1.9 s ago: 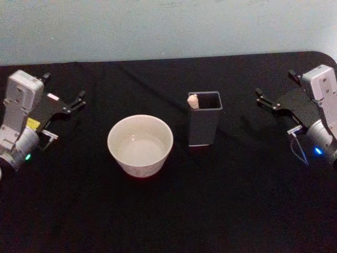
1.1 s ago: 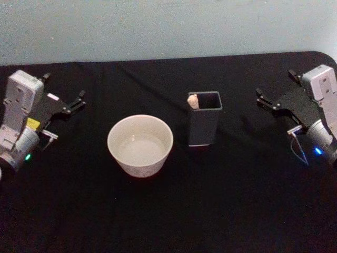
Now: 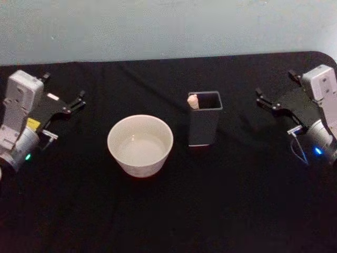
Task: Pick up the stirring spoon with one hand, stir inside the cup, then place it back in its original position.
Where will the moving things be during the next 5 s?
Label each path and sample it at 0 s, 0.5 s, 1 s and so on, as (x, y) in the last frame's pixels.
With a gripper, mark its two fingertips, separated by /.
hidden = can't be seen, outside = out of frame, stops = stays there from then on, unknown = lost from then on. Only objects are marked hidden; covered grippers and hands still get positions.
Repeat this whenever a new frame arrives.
robot's right gripper: (259, 89)/(290, 71) (255, 85)/(285, 67) (237, 89)/(264, 70) (212, 112)/(234, 88) (191, 116)/(212, 91) (184, 111)/(205, 86) (183, 112)/(204, 87) (181, 111)/(202, 87) stops

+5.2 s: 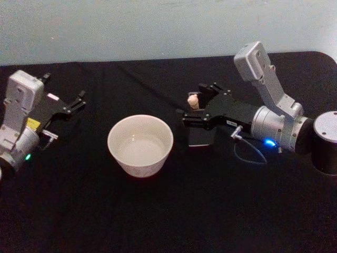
metal spoon with beige handle: (195, 117) (195, 117) (195, 116) (195, 114) (199, 105) (202, 93) (204, 70) (196, 56) (178, 77) (159, 100) (142, 121)
robot's right gripper: (178, 109)/(200, 85) (179, 109)/(200, 85) (184, 103)/(195, 90) (188, 99)/(193, 94) (191, 96)/(195, 91) (198, 73)/(203, 68) (202, 46)/(208, 41) (196, 31)/(202, 26) (161, 50)/(166, 45) (141, 86)/(146, 80) (137, 103)/(142, 97)

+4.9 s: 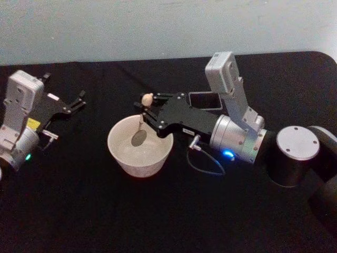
metal spoon with beige handle: (142, 120) (143, 123) (146, 125) (153, 127) (150, 129) (144, 132) (141, 134) (147, 131) (154, 129) (149, 137) (141, 137)
robot's right gripper: (137, 102)/(142, 96) (137, 107)/(142, 101) (139, 108)/(144, 102) (148, 109)/(152, 103) (151, 116)/(155, 110) (141, 124)/(145, 118) (132, 115)/(137, 108) (141, 105)/(145, 99) (150, 109)/(154, 103) (145, 123)/(149, 116) (133, 123)/(137, 116)

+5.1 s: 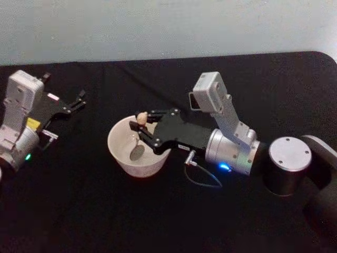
metal spoon with beige handle: (139, 137) (145, 126) (152, 127) (151, 136) (146, 131) (141, 126) (148, 113) (155, 99) (164, 88) (181, 87) (198, 87)
robot's right gripper: (132, 121)/(136, 114) (139, 109)/(143, 103) (148, 108)/(153, 102) (145, 124)/(149, 117) (133, 122)/(137, 115) (135, 110)/(139, 104) (143, 106)/(147, 100) (144, 91)/(149, 85) (163, 63)/(168, 57) (199, 39)/(205, 34) (216, 50)/(222, 45)

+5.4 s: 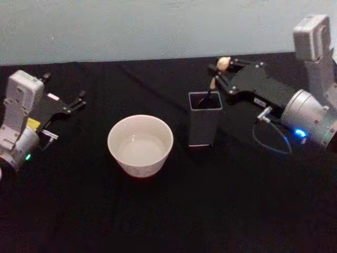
metal spoon with beige handle: (212, 86) (207, 102) (205, 110) (203, 113) (200, 115) (197, 116) stops
robot's right gripper: (212, 64)/(218, 59) (204, 86)/(210, 81) (202, 93)/(207, 89) (201, 93)/(208, 87) (194, 97)/(212, 82) (191, 99)/(216, 78) (205, 59)/(234, 40) (235, 66)/(267, 54) (235, 90)/(265, 79) stops

